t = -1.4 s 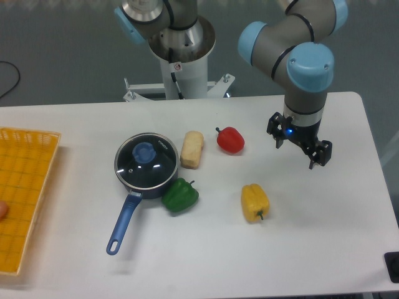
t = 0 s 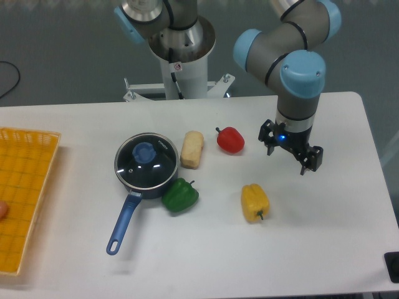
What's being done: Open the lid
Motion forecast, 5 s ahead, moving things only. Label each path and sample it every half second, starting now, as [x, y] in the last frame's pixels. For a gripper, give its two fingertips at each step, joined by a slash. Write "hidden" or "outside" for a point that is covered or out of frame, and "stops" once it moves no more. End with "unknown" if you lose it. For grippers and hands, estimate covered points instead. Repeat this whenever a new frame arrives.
gripper: [303, 172]/[272, 154] [246, 185]/[213, 171] [192, 174]/[162, 159] [158, 171]/[131, 154] [144, 172]/[125, 149] [145, 167]/[128, 142] [147, 163]/[130, 139] [153, 164]/[136, 140] [152, 164]/[136, 141] [151, 164]/[139, 147] [151, 164]/[141, 149]

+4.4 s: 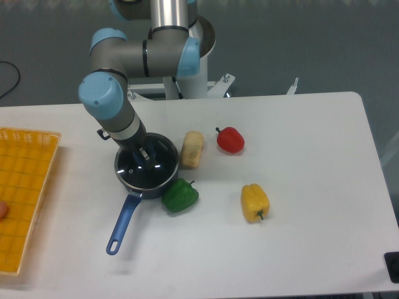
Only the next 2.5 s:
glass lid with blue knob: [147, 161] [147, 162] [150, 164] [158, 167] [174, 168] [193, 170]
gripper: [152, 164]/[139, 146] [151, 163]/[141, 149] [152, 165]/[142, 151] [162, 166]/[151, 152] [181, 167]/[168, 153] [200, 168]/[186, 155]

